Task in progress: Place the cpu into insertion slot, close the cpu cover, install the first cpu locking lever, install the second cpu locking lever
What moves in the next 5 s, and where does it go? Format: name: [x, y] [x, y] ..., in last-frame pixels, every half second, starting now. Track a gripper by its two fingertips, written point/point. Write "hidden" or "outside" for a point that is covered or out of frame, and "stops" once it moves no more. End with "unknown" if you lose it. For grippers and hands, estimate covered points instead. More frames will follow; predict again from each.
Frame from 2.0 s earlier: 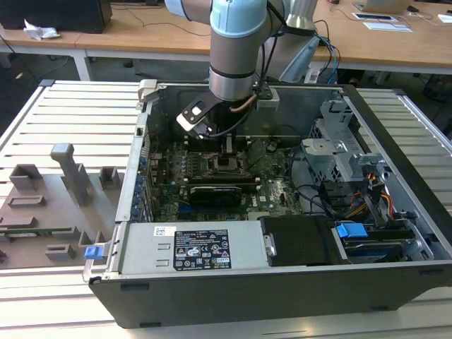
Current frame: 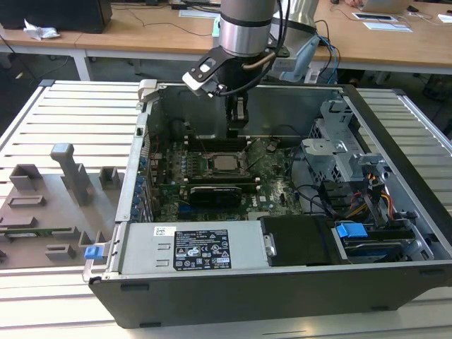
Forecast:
gripper: [231, 138]/[231, 138] [231, 137]/[231, 136] [231, 137]/[231, 136] [249, 137]/[249, 136] [267, 137]/[267, 136] [276, 137]/[276, 137] [274, 141]/[274, 141] [273, 147]/[272, 147] [267, 148]/[267, 148] [263, 148]/[263, 148] [260, 148]/[260, 148]

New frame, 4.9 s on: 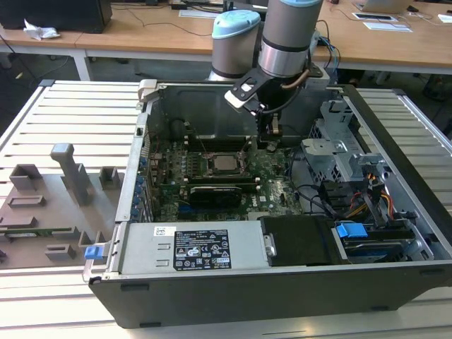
metal CPU locking lever: [252, 160] [250, 158] [248, 158] [243, 160] [237, 164] [231, 169] stops
gripper: [260, 148]/[260, 148] [257, 148]/[257, 148] [255, 148]/[254, 148] [252, 148]/[252, 148] [246, 148]/[245, 148] [239, 148]/[239, 148] [233, 149]/[233, 148] [230, 149]/[230, 149] [229, 152]/[229, 152] [228, 156]/[228, 156] [226, 157]/[226, 157]

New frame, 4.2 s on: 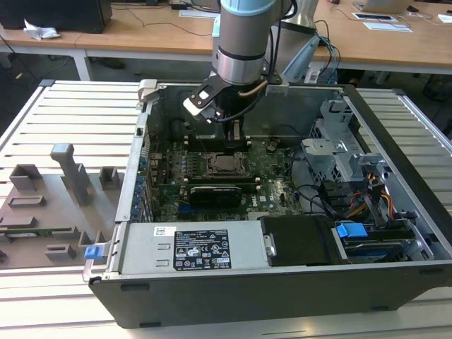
gripper: [228, 154]/[228, 154] [228, 156]/[228, 156] [224, 158]/[224, 158] [223, 157]/[223, 157] [224, 147]/[224, 147] stops

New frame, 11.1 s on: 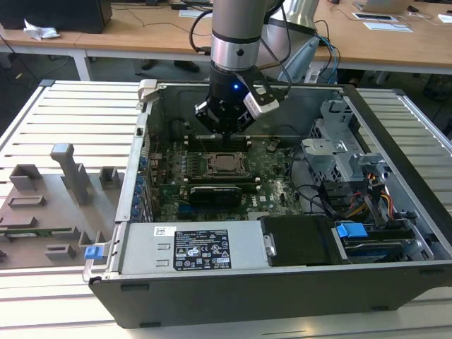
gripper: [225, 147]/[224, 147] [224, 145]/[224, 145] [220, 145]/[219, 145] [212, 145]/[212, 145] [203, 145]/[202, 145] [198, 145]/[198, 145] [192, 145]/[191, 145] [188, 145]/[188, 145] [185, 144]/[185, 144] [183, 142]/[183, 142] [187, 136]/[187, 136]

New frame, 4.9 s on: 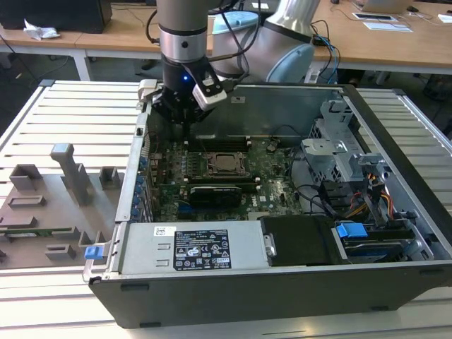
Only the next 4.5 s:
metal CPU locking lever: [202, 143] [203, 143] [206, 143] [208, 143] [218, 146] [222, 147] stops
gripper: [186, 137]/[186, 137] [193, 136]/[192, 136] [198, 136]/[198, 136] [205, 136]/[205, 136] [211, 136]/[211, 136] [212, 137]/[211, 137] [211, 138]/[211, 138] [211, 137]/[211, 137] [211, 138]/[211, 138] [211, 144]/[211, 144]

